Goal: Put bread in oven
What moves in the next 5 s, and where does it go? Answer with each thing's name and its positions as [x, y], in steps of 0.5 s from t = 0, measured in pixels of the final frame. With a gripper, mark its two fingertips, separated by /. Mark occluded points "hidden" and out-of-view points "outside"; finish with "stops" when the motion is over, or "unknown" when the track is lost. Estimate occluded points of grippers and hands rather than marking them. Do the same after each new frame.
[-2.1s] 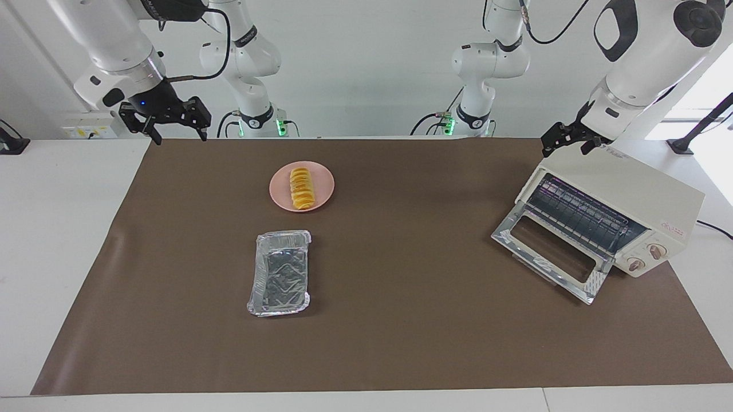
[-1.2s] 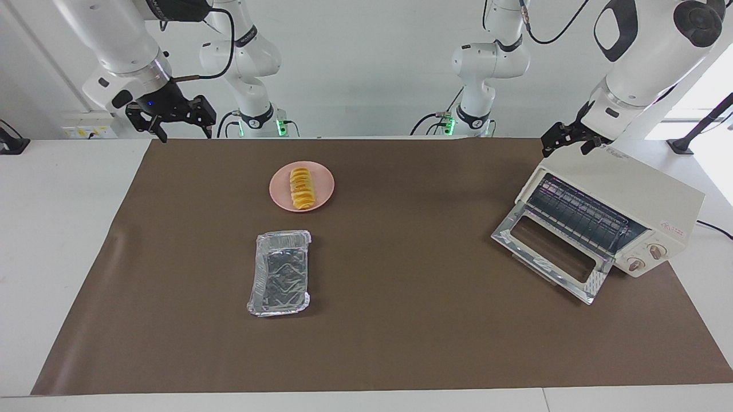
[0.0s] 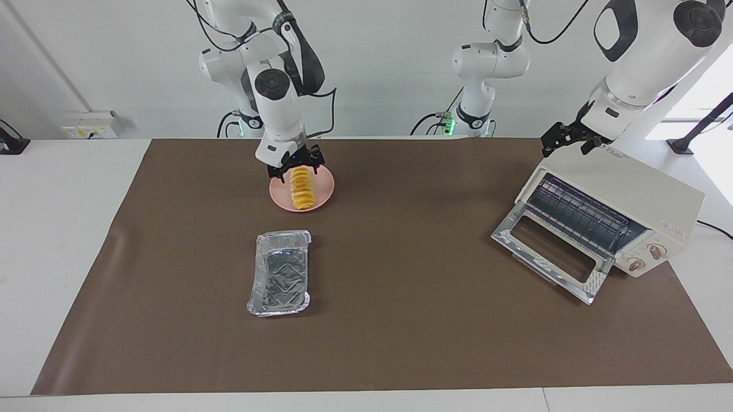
golden ridged bread loaf: [301, 188] [301, 188] [301, 188] [302, 188] [303, 183] [287, 195] [274, 231] [279, 264] [283, 275] [285, 282] [284, 282]
robot's right gripper: [284, 181]/[314, 174] [287, 191]/[315, 184] [287, 191]/[313, 185] [298, 191]/[304, 189] [301, 186]/[304, 185] [282, 193]/[286, 192] [270, 231]/[273, 230] [274, 269]/[278, 268] [278, 274]/[282, 274] [268, 275]/[291, 270] [236, 263]/[272, 257]

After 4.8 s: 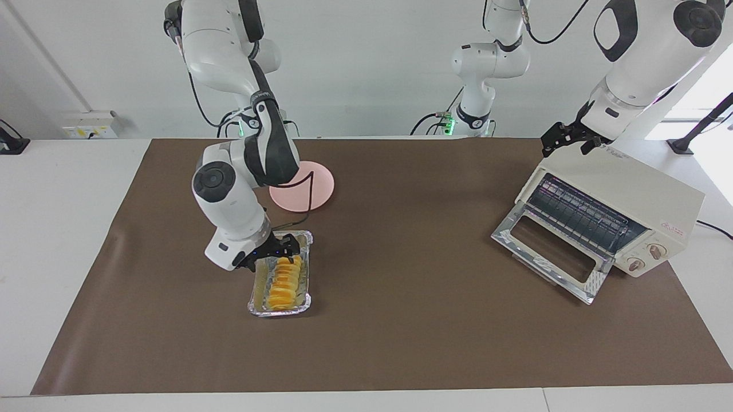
golden ridged bread loaf: [284, 282] [284, 282] [284, 282] [283, 281] [287, 280] [296, 270] [356, 249] [416, 238] [419, 246] stops
aluminium foil tray: [282, 274] [282, 274] [282, 274] [282, 273] [288, 272] [298, 262] [358, 240] [420, 230] [424, 239] stops
robot's right gripper: [255, 269]/[290, 262] [222, 266]/[258, 260] [238, 272]/[270, 266] [251, 271]/[260, 269] [261, 269]/[261, 269] [263, 255]/[264, 255] [330, 230]/[331, 230] [395, 219]/[396, 219] [398, 230]/[398, 230] [396, 230]/[397, 230] [384, 220]/[410, 219]

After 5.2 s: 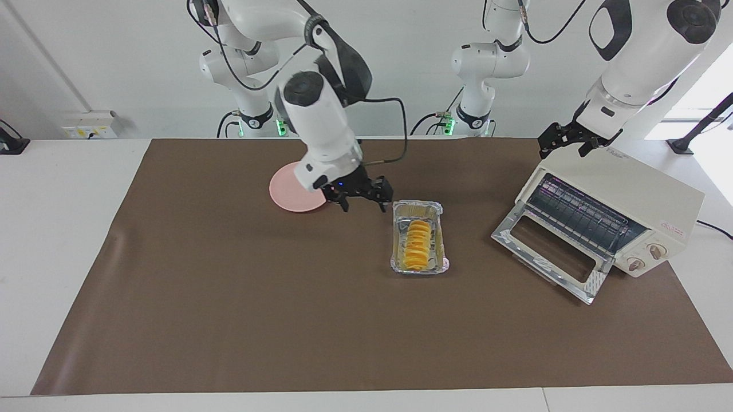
golden ridged bread loaf: [417, 245] [417, 245] [417, 245] [417, 245] [413, 245] [428, 244] [468, 241] [539, 229] [566, 222] [580, 214] [584, 212]
aluminium foil tray: [419, 238] [419, 238] [419, 238] [419, 238] [419, 239] [434, 238] [471, 234] [540, 223] [566, 220] [580, 214] [584, 212]
robot's left gripper: [546, 155]/[582, 153] [483, 184]/[520, 185] [410, 224]/[444, 224] [382, 238]/[414, 237] [388, 242]/[408, 240] [404, 240]/[404, 240] [451, 234]/[452, 233] [519, 231]/[520, 231] [560, 230]/[560, 229] [569, 222]/[570, 221] [570, 219]/[571, 219]
robot's right gripper: [351, 210]/[386, 210] [210, 201]/[251, 192] [157, 166]/[199, 159] [150, 153]/[193, 148] stops

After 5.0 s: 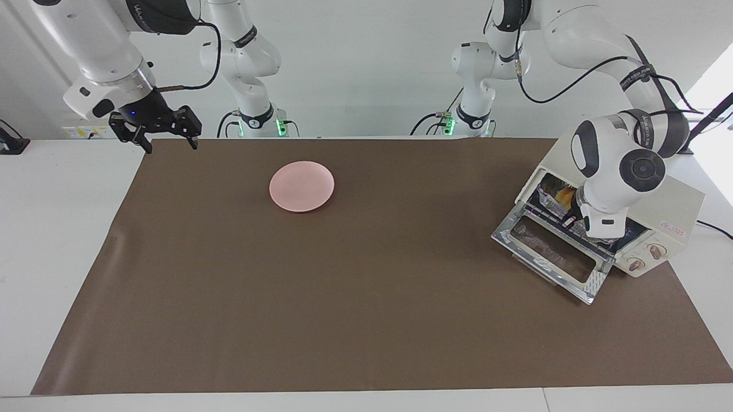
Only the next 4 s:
robot's left gripper: [570, 219]/[571, 219] [567, 227]/[579, 215] [567, 236]/[590, 213] [569, 215]/[599, 196] [568, 164]/[605, 156] [565, 152]/[601, 147] [559, 155]/[595, 151] [551, 157]/[588, 155] [548, 159]/[585, 158]

